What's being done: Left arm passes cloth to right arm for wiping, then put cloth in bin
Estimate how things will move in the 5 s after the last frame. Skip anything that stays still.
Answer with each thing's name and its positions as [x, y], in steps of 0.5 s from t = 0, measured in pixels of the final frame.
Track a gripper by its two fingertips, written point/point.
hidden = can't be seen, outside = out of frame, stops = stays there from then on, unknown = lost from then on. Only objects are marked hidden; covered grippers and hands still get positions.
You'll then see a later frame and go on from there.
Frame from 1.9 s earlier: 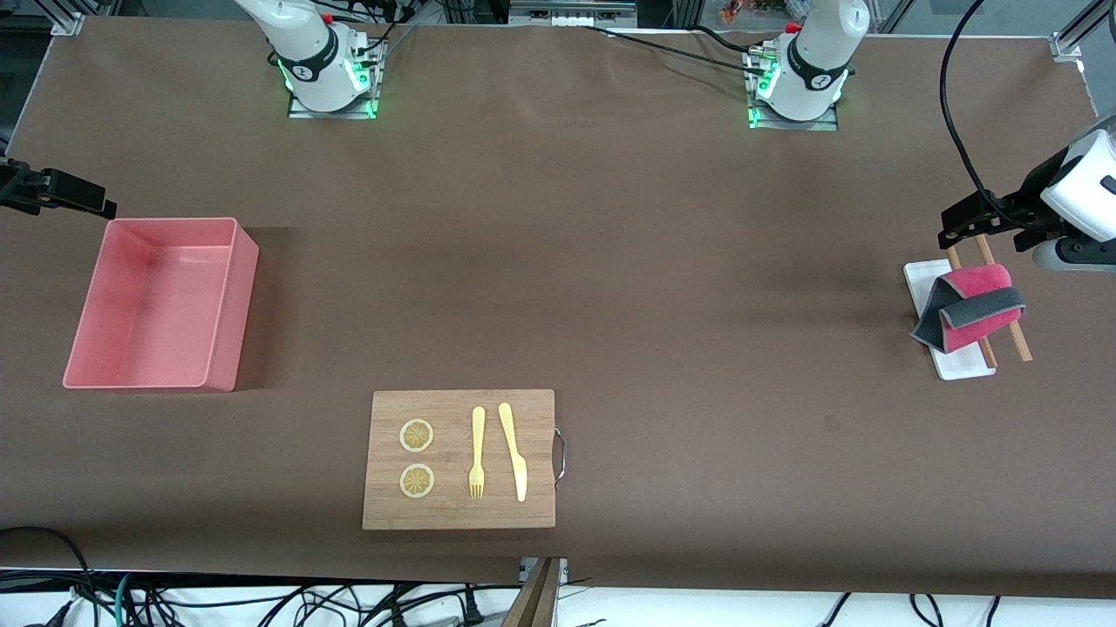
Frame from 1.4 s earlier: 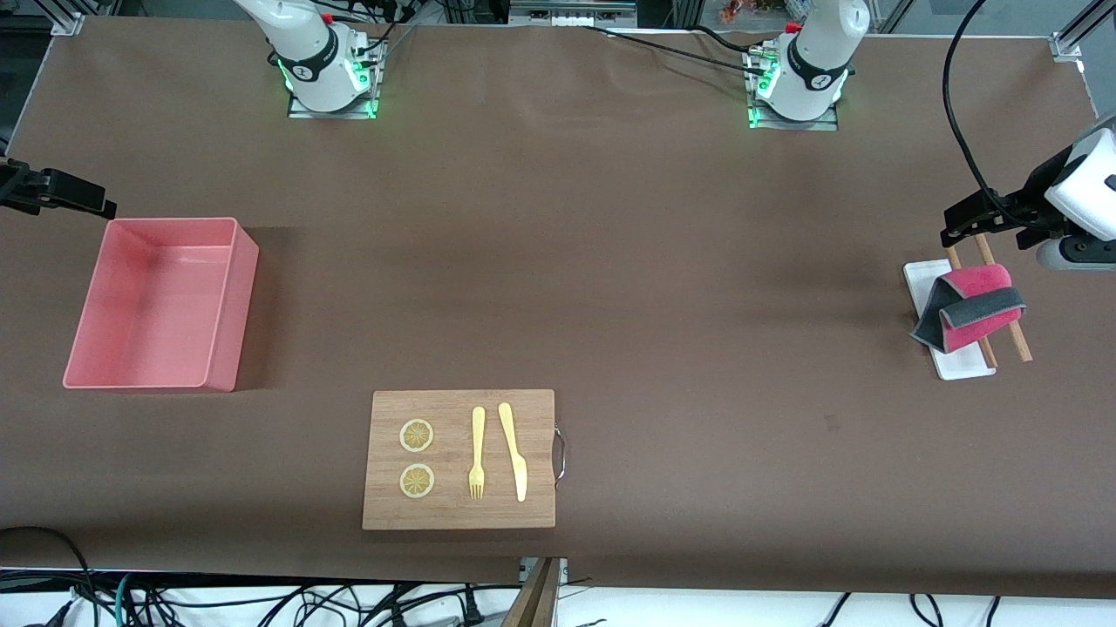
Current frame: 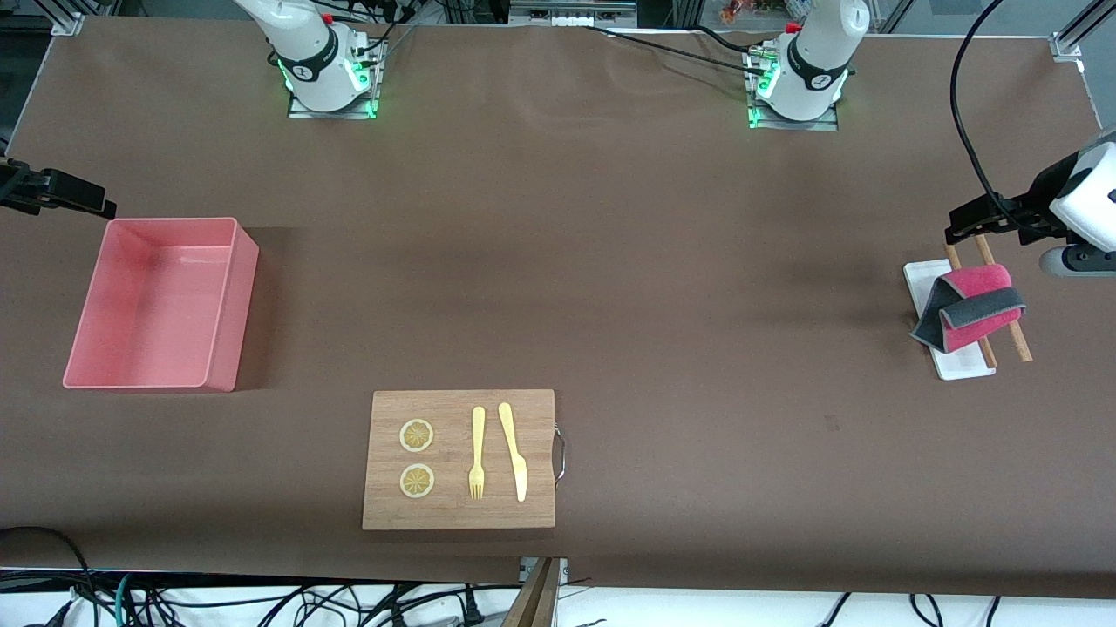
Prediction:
pink and grey cloth: [970, 307] [970, 307] [970, 307] [970, 307] [969, 307] [966, 307] [964, 307] [963, 305] [968, 303] [980, 303] [911, 302]
robot's left gripper: [950, 237]/[1018, 237] [948, 238]/[1015, 237] [969, 265]/[1031, 275] [1011, 295]/[1067, 327] [1000, 292]/[1036, 336] [998, 294]/[1029, 338] [996, 291]/[1025, 334] [995, 290]/[1011, 316] [997, 298]/[999, 303] [1035, 286]/[1037, 290] [934, 284]/[937, 289]

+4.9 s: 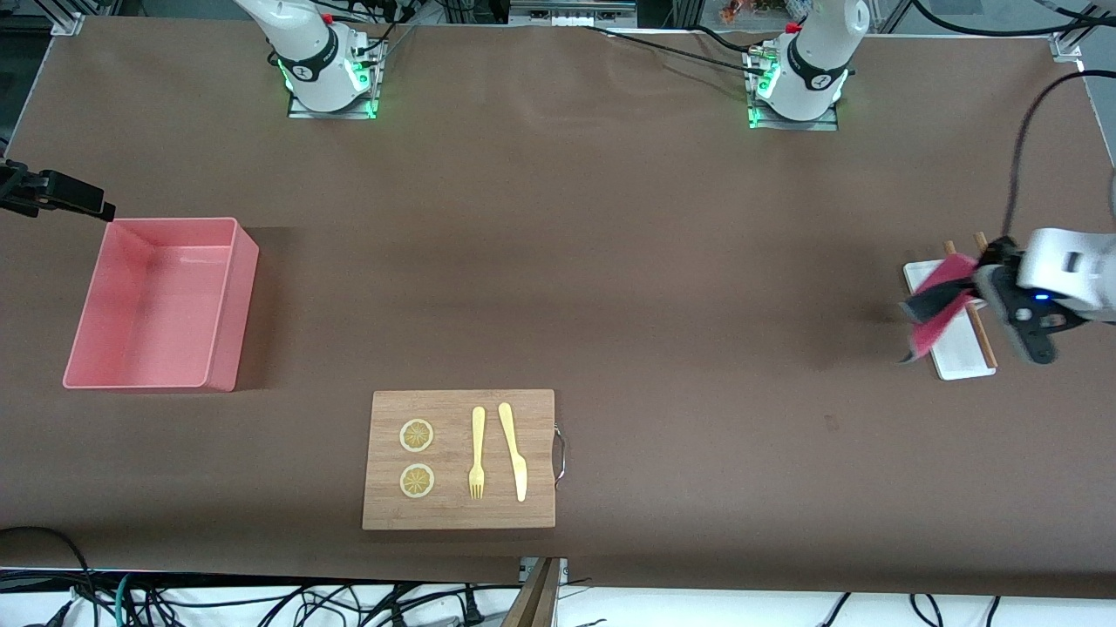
pink and grey cloth: [940, 303] [754, 293] [591, 289] [482, 287] [422, 275] [396, 268] stops
robot's left gripper: [964, 285]/[967, 290] [769, 268]/[773, 273] [599, 271]/[603, 274] [475, 255]/[480, 257] [405, 238]/[410, 239] [383, 233]/[388, 235] [384, 235]/[389, 236] [384, 236]/[389, 238] [384, 236]/[389, 238] [384, 236]/[389, 238] [374, 233]/[396, 239]
robot's right gripper: [39, 210]/[109, 214] [46, 214]/[114, 217] [86, 243]/[149, 245] [185, 284]/[232, 294] [257, 311]/[294, 331] [313, 298]/[348, 324] [329, 269]/[364, 297] [343, 247]/[375, 277] [357, 236]/[384, 267] [379, 245]/[384, 252] [383, 247]/[383, 248]

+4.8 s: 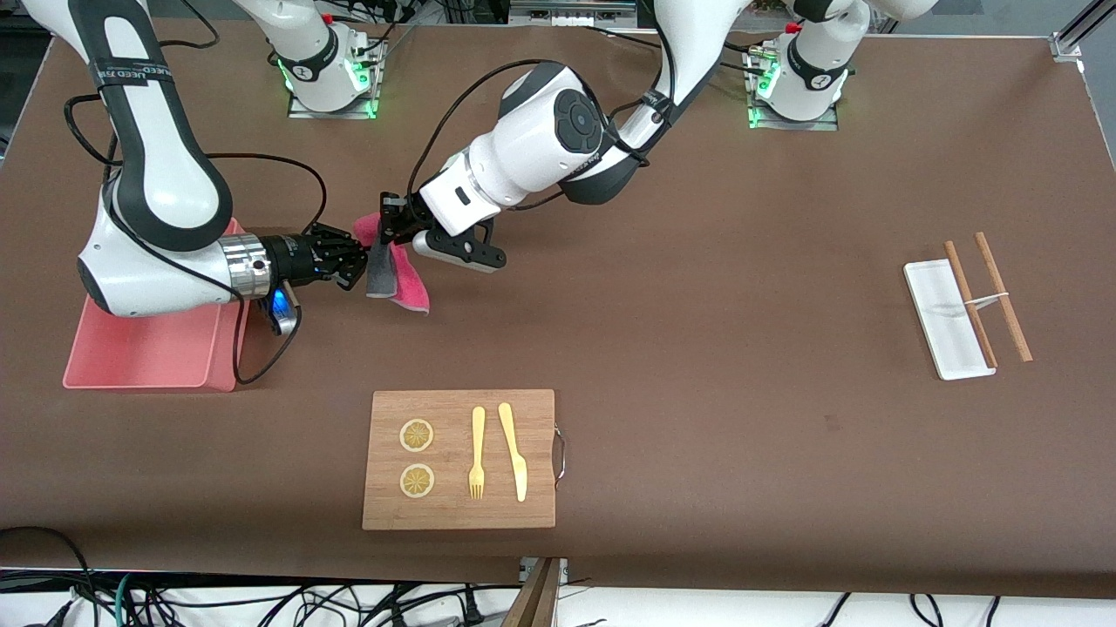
pink and grey cloth: [391, 265] [405, 268] [425, 271] [441, 269] [487, 273] [490, 272] [411, 276] [343, 292] [336, 309] [385, 312] [451, 306]
robot's left gripper: [382, 236]/[389, 237] [368, 235]/[410, 246] [404, 257]/[458, 268] [569, 271]/[623, 274] [728, 248]/[787, 248] [856, 267]/[917, 268] [874, 269]/[940, 269] [876, 266]/[942, 265] [897, 259]/[964, 261] [909, 258]/[977, 262] [906, 252]/[973, 256]
robot's right gripper: [383, 247]/[383, 248] [383, 248]/[383, 248] [393, 243]/[394, 244] [411, 248]/[412, 248] [463, 253]/[464, 254] [461, 260]/[462, 261] [359, 282]/[360, 282] [288, 298]/[288, 298] [311, 304]/[312, 304] [393, 306]/[394, 306] [462, 298]/[462, 298]

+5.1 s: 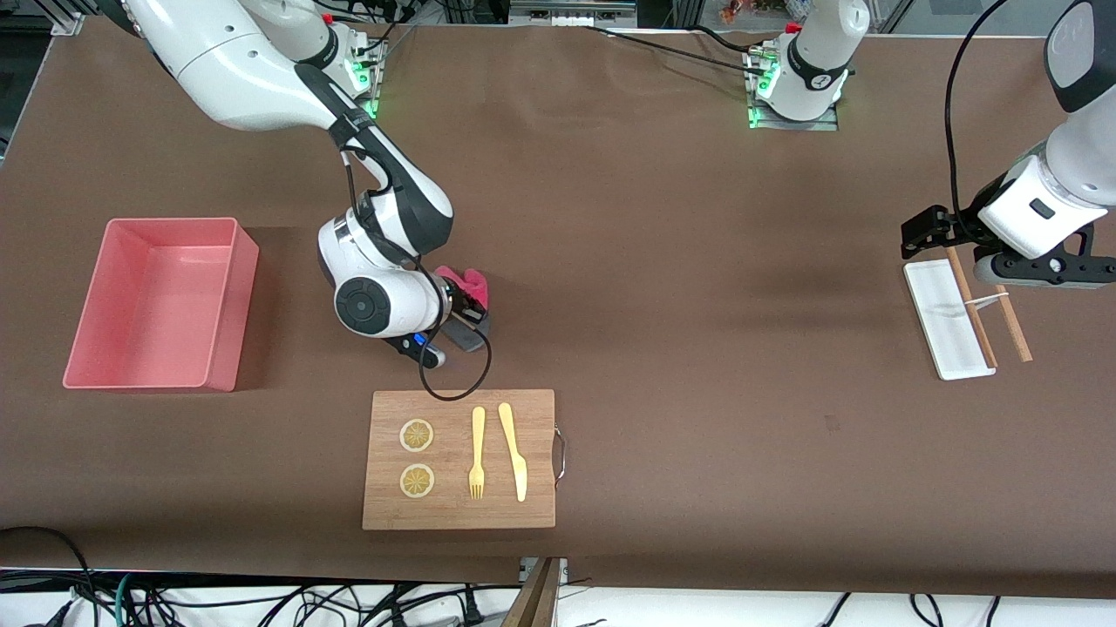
pink and grey cloth: [460, 305] [467, 304] [403, 298] [327, 305] [261, 283] [134, 263] [160, 261] [173, 290] [183, 301] stops
robot's left gripper: [905, 252]/[972, 256] [902, 253]/[969, 256] [909, 257]/[977, 260] [908, 261]/[975, 264] [908, 261]/[976, 265] [909, 261]/[976, 265] [912, 262]/[980, 265] [923, 263]/[992, 265] [972, 260]/[1045, 259] stops
robot's right gripper: [468, 297]/[469, 298] [450, 301]/[451, 301] [364, 306]/[365, 307] [294, 311]/[295, 311] [218, 277]/[219, 277] [96, 250]/[97, 250] [123, 252]/[124, 252] [137, 286]/[139, 285] [111, 316]/[150, 313] [60, 293]/[121, 285] [36, 257]/[106, 242]

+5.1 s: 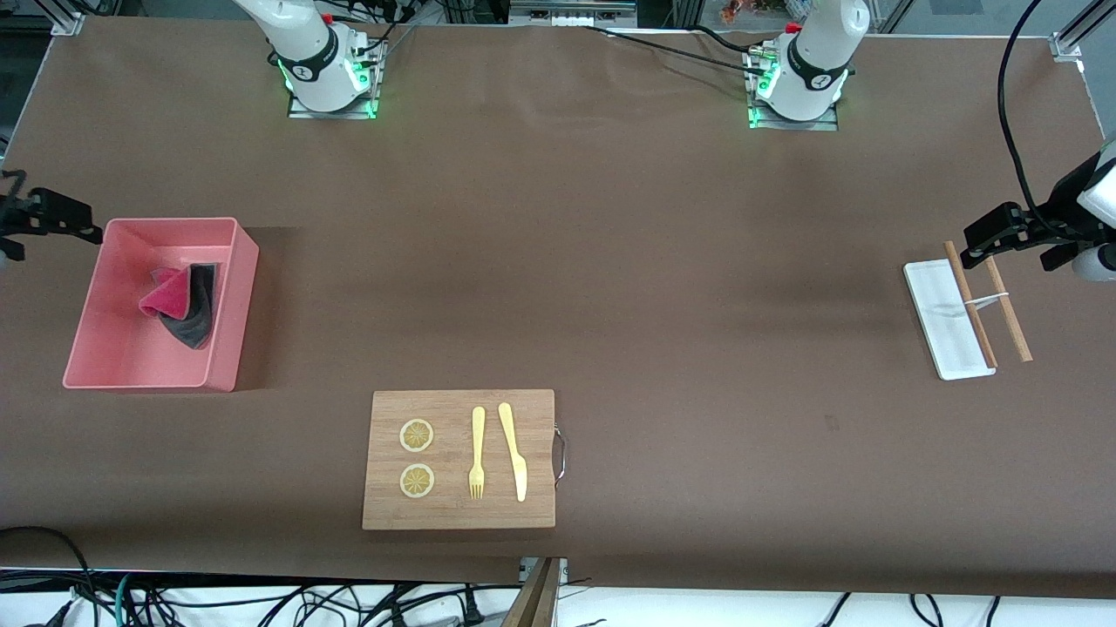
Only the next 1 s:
robot's right gripper: [25, 253]/[97, 238] outside/[66, 218] [48, 194]/[122, 196]

